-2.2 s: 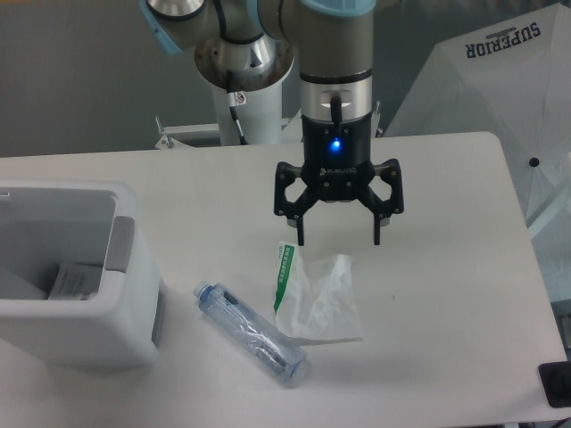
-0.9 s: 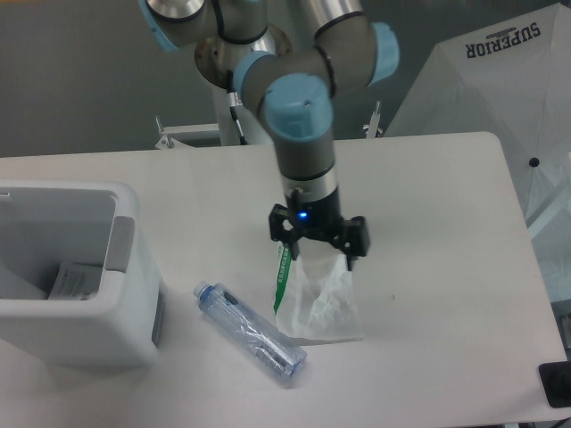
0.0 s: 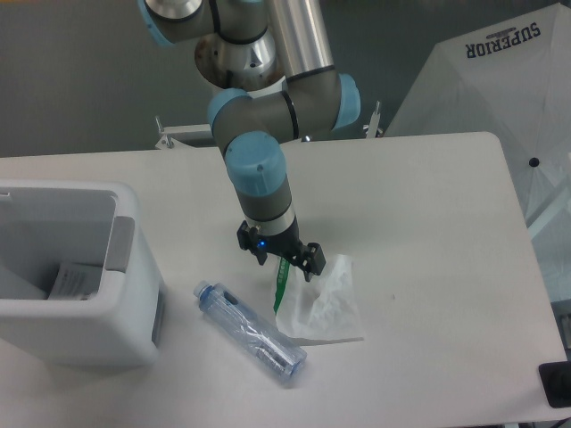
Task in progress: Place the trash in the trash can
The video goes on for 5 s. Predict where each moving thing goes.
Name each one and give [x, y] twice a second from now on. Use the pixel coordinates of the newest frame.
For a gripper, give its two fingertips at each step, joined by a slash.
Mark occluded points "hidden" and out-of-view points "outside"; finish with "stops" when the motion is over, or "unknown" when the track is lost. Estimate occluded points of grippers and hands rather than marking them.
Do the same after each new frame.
white plastic wrapper with green stripe: [317, 299] [317, 299] [330, 310] [332, 322] [327, 307] [186, 245] [71, 198] [52, 206] [32, 215] [36, 229] [45, 240]
gripper: [306, 277]/[263, 261] [311, 286]/[276, 274] [304, 286]/[304, 286] [323, 292]/[323, 292] [342, 252]/[342, 252] [238, 195]/[238, 195] [82, 114]/[82, 114] [30, 122]/[30, 122] [45, 161]/[45, 161] [57, 183]/[57, 183] [63, 201]/[61, 200]

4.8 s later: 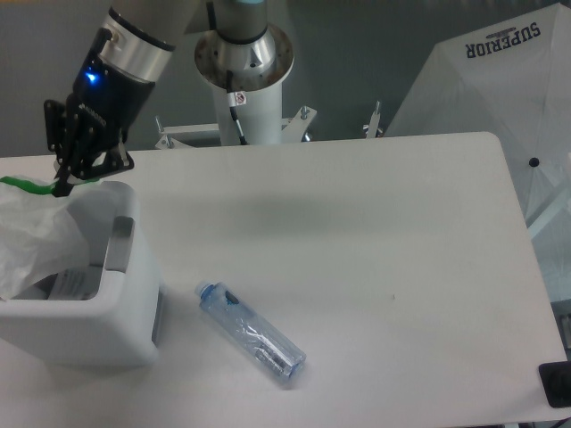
white plastic wrapper with green stripe: [38, 234] [54, 247] [50, 268] [48, 277] stops
gripper: [57, 188]/[57, 188] [84, 218]/[47, 184] [86, 214]/[38, 170] [232, 225]/[164, 200] [352, 279]/[302, 287] [362, 320]/[320, 340] [339, 340]/[297, 363] [326, 352]/[284, 376] [315, 357]/[272, 380] [311, 357]/[271, 378] [301, 358]/[268, 376]

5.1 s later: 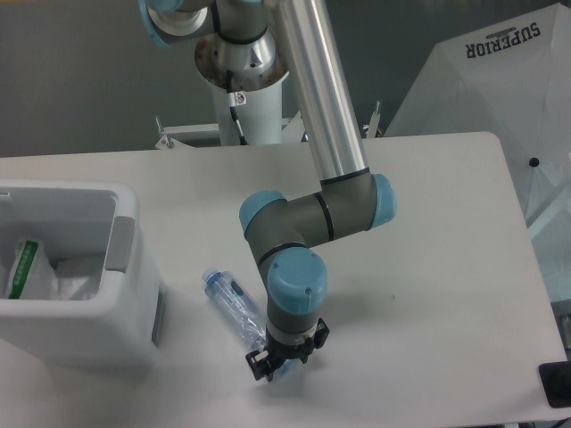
clear plastic bottle: [251, 324] [269, 324] [287, 324] [292, 305] [279, 263] [178, 232] [109, 233] [77, 247] [57, 264] [53, 273] [49, 280]
gripper: [302, 358]/[269, 375] [299, 357]/[269, 373] [307, 355]/[275, 371] [388, 348]/[347, 370] [402, 275]/[348, 298] [250, 231]/[180, 243] [121, 239]/[45, 243] [91, 261]/[23, 262] [92, 286]/[29, 287] [90, 284]/[10, 285] [103, 248]/[11, 246]

